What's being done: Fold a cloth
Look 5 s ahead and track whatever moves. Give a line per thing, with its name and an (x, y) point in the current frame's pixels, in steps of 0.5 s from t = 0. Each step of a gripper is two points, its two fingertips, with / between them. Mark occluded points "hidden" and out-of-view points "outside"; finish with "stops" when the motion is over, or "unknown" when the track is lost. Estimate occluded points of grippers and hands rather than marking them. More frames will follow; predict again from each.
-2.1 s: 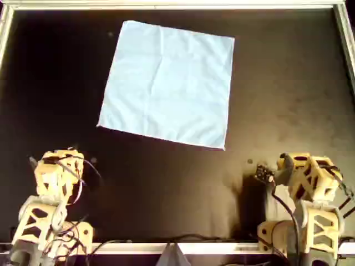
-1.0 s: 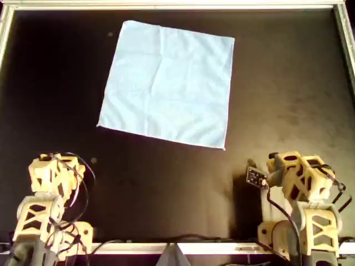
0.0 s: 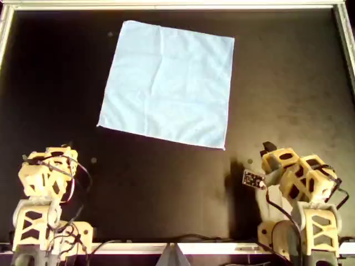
left gripper: (67, 144)/(71, 142) (67, 146)/(72, 144) (71, 156)/(76, 156) (79, 164)/(87, 166) (83, 153)/(93, 158) (90, 135)/(100, 141) (90, 135)/(100, 141) (92, 125)/(102, 132) (93, 120)/(104, 127) (100, 120)/(109, 128) (102, 120)/(110, 128)
right gripper: (260, 151)/(263, 143) (254, 154)/(258, 145) (243, 163)/(244, 153) (230, 165)/(228, 156) (225, 156)/(226, 146) (219, 147)/(217, 137) (215, 148)/(217, 137) (212, 144)/(215, 134) (212, 144)/(215, 134) (212, 143)/(214, 134) (211, 140)/(213, 134)

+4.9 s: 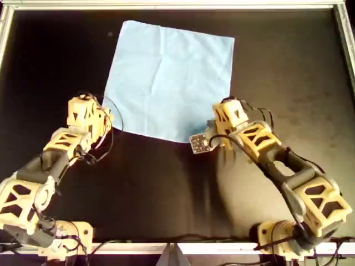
light blue cloth: (169, 85) (169, 85) (170, 86) (174, 85) (176, 99) (177, 91) (177, 84) (178, 77) (178, 74) stops
left gripper: (101, 120)/(110, 128) (104, 121)/(110, 126) (106, 123)/(109, 125) (113, 131)/(115, 133) (113, 145)/(116, 147) (118, 123)/(121, 125) (123, 101)/(126, 103) (128, 79)/(131, 80) (128, 66)/(130, 67) (126, 63)/(130, 64) (124, 61)/(129, 62)
right gripper: (211, 141)/(213, 134) (211, 139)/(213, 136) (211, 139)/(213, 136) (227, 127)/(230, 124) (232, 142)/(235, 140) (231, 118)/(233, 116) (230, 94)/(232, 92) (229, 70)/(231, 68) (226, 63)/(228, 60) stops

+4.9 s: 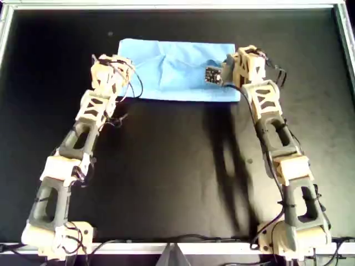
left gripper: (125, 63)/(129, 64) (118, 57)/(130, 54) (116, 55)/(129, 51) (100, 54)/(115, 53) (45, 70)/(67, 84) (22, 91)/(44, 109) (48, 122)/(59, 125) (59, 137)/(66, 135) (64, 142)/(72, 140) (83, 146)/(92, 145) (100, 124)/(110, 129)
right gripper: (225, 63)/(228, 60) (224, 60)/(228, 53) (225, 47)/(229, 38) (235, 51)/(240, 41) (289, 72)/(298, 57) (309, 97)/(319, 81) (278, 129)/(284, 119) (269, 137)/(274, 130) (268, 137)/(272, 130) (256, 149)/(257, 139) (243, 134)/(242, 124)

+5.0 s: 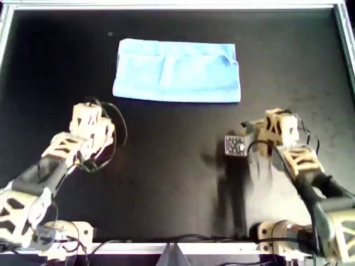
light blue cloth: (177, 71) (177, 71) (177, 71) (177, 71) (177, 71) (177, 71) (177, 72) (177, 73) (175, 75) (173, 85) (173, 99)
left gripper: (100, 124)/(110, 129) (107, 103)/(118, 106) (109, 98)/(119, 102) (111, 92)/(121, 98) (113, 87)/(123, 93) (115, 91)/(122, 94) (117, 93)/(121, 95) (118, 94)/(120, 95) (116, 98)/(119, 100) (115, 110)/(118, 111) (113, 125)/(116, 127)
right gripper: (243, 134)/(242, 124) (234, 117)/(234, 109) (231, 111)/(232, 102) (229, 105)/(231, 96) (227, 99)/(230, 90) (228, 98)/(230, 92) (228, 97)/(230, 94) (228, 97)/(230, 94) (228, 97)/(230, 95) (230, 106)/(232, 104) (233, 121)/(235, 118)

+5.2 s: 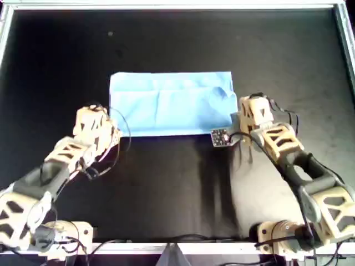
light blue cloth: (172, 104) (172, 113) stops
left gripper: (112, 131)/(115, 133) (110, 140)/(113, 141) (109, 141)/(115, 144) (105, 143)/(114, 148) (94, 139)/(104, 137) (77, 133)/(86, 130) (59, 127)/(67, 124) stops
right gripper: (234, 127)/(236, 124) (230, 137)/(233, 134) (231, 140)/(233, 135) (230, 144)/(233, 135) (235, 147)/(237, 136) (257, 144)/(260, 134) (283, 139)/(288, 131) (257, 152)/(261, 142) (242, 162)/(243, 152) (238, 149)/(241, 139) (236, 147)/(238, 138)

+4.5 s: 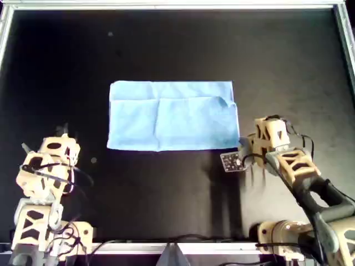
light blue cloth: (173, 116) (173, 116) (173, 116) (173, 116) (172, 116) (169, 115) (158, 113) (150, 113) (143, 114) (140, 115) (138, 117)
right gripper: (238, 149)/(241, 139) (236, 147)/(238, 138) (233, 145)/(235, 138) (232, 143)/(233, 138) (229, 136)/(230, 134) (222, 121)/(224, 118) (175, 117)/(177, 114) (145, 123)/(147, 120) (122, 132)/(123, 129) (119, 131)/(122, 125) (125, 126)/(130, 115)

